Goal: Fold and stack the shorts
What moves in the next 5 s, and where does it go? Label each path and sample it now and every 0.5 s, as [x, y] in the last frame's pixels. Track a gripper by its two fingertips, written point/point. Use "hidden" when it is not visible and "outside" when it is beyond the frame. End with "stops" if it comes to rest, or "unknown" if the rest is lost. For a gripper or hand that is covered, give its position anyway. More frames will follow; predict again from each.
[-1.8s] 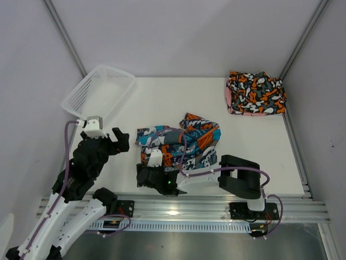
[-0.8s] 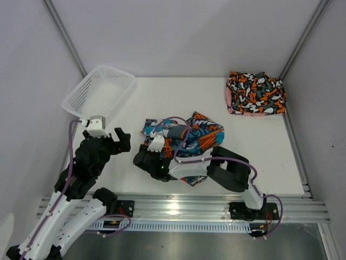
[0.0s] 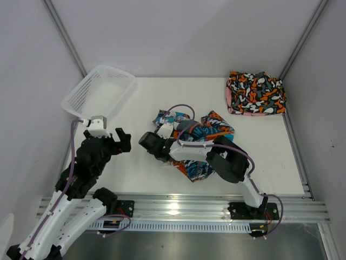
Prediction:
blue and orange patterned shorts: [193, 144] [153, 149] [165, 167] [170, 170] [172, 170] [172, 170] [172, 168] [173, 167] [176, 168] [179, 168] [179, 168]
robot's left gripper: [109, 136]/[129, 134] [104, 136]/[125, 133] [97, 135]/[118, 131] [120, 135]/[139, 137] [155, 145]/[170, 151] [167, 146]/[182, 154] [183, 160]/[183, 161] [212, 171]/[217, 184] [193, 157]/[203, 171] [131, 134]/[146, 129] [128, 139]/[139, 131]
robot's right gripper: [153, 146]/[153, 146] [142, 128]/[142, 128] [203, 129]/[203, 129] [207, 150]/[207, 150] [215, 145]/[220, 148] [216, 146]/[219, 148] [215, 147]/[216, 147] [209, 128]/[209, 128] [209, 126]/[209, 126] [213, 124]/[213, 124] [213, 124]/[213, 124]

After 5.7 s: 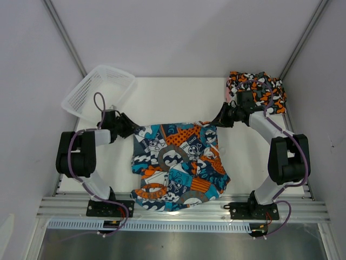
blue and orange patterned shorts: [179, 167] [179, 167] [179, 167] [178, 160] [176, 140] [174, 121] [177, 142] [180, 162] [188, 159] [188, 142] [189, 138]
robot's left gripper: [134, 131]/[139, 127] [134, 127]/[136, 125] [136, 125]/[139, 123] [140, 125]/[140, 125] [140, 124]/[140, 124] [116, 87]/[116, 87] [63, 118]/[63, 118] [113, 71]/[113, 71] [129, 108]/[129, 108] [134, 98]/[135, 98] [130, 100]/[147, 94]
robot's right gripper: [211, 124]/[211, 124] [211, 124]/[211, 124] [211, 124]/[211, 124] [211, 124]/[211, 124] [211, 122]/[211, 122] [217, 94]/[217, 94] [252, 136]/[252, 136] [224, 93]/[224, 93] [214, 112]/[214, 112] [206, 81]/[208, 84] [221, 85]/[229, 94]

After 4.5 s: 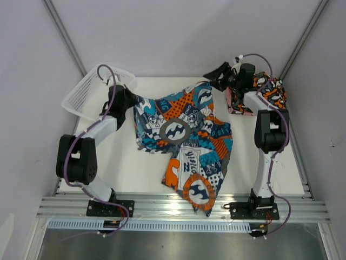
robot's left gripper: [134, 97]/[135, 96] [133, 100]/[151, 95] [166, 134]/[184, 141] [173, 148]/[190, 158] [172, 151]/[189, 161] [172, 153]/[189, 163] [190, 167]/[204, 182] [204, 196]/[213, 214] [199, 200]/[206, 212] [196, 202]/[199, 206] [201, 211]/[201, 211]
robot's right gripper: [205, 77]/[209, 83] [223, 87]/[232, 96] [238, 113]/[244, 119] [233, 123]/[239, 128] [232, 119]/[237, 124] [230, 116]/[233, 119] [234, 124]/[234, 124] [233, 128]/[233, 128] [234, 128]/[234, 128] [234, 128]/[234, 128] [236, 131]/[236, 131]

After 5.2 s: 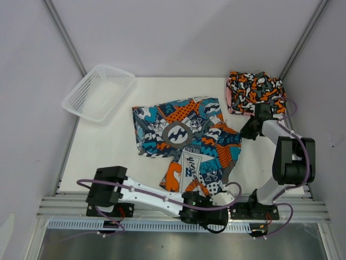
blue and orange patterned shorts: [191, 145] [200, 153] [195, 150] [188, 145] [182, 138] [181, 131] [180, 129] [179, 129] [179, 129] [178, 129] [175, 136]
robot's left gripper: [207, 217]/[207, 217] [214, 221]/[214, 221] [170, 161]/[170, 161] [147, 136]/[147, 136] [140, 124]/[140, 124] [134, 124]/[134, 124] [120, 134]/[136, 131] [127, 126]/[143, 123] [148, 133]/[163, 133] stops
robot's right gripper: [241, 135]/[241, 135] [256, 136]/[256, 136] [248, 120]/[248, 120] [237, 108]/[237, 108] [223, 96]/[223, 96] [218, 90]/[218, 90] [208, 74]/[216, 88] [224, 96]/[232, 106] [215, 102]/[222, 111] [213, 104]/[215, 106] [220, 116]/[220, 116]

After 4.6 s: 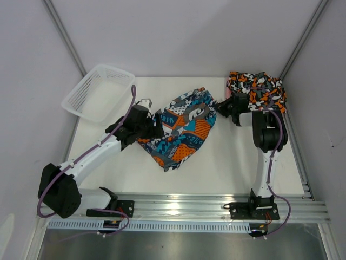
blue and orange patterned shorts: [178, 129] [174, 140] [169, 148] [169, 148] [170, 148] [170, 148] [170, 148] [171, 148] [175, 148] stops
robot's left gripper: [148, 133]/[163, 132] [149, 134]/[164, 134] [168, 135]/[183, 140] [188, 131]/[202, 141] [193, 114]/[204, 120] [195, 121]/[203, 126] [200, 121]/[209, 126] [201, 124]/[210, 129] [191, 108]/[204, 113] [188, 126]/[200, 131] [201, 123]/[212, 128]
robot's right gripper: [215, 107]/[215, 107] [220, 118]/[220, 118] [208, 149]/[220, 157] [219, 149]/[230, 160] [214, 138]/[223, 146] [215, 135]/[226, 141] [213, 136]/[220, 140] [219, 140]/[220, 141] [219, 133]/[234, 139] [222, 149]/[232, 161] [220, 147]/[226, 161]

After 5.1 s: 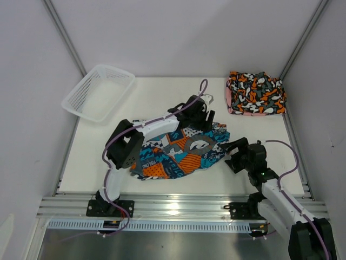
blue and orange patterned shorts: [175, 148] [175, 148] [175, 148] [175, 148] [173, 148] [172, 149] [171, 150] stops
robot's left gripper: [200, 124]/[211, 129] [193, 134]/[204, 139] [197, 147]/[207, 153] [197, 148]/[207, 154] [195, 149]/[206, 156] [208, 149]/[219, 160] [207, 145]/[219, 156] [216, 150]/[216, 150] [212, 151]/[212, 151] stops
robot's right gripper: [220, 145]/[225, 159] [220, 142]/[223, 156] [223, 138]/[226, 151] [225, 143]/[226, 146] [225, 139]/[225, 139] [224, 142]/[224, 142] [221, 144]/[221, 144] [219, 143]/[221, 145] [216, 142]/[223, 153] [211, 137]/[215, 146] [215, 142]/[217, 146]

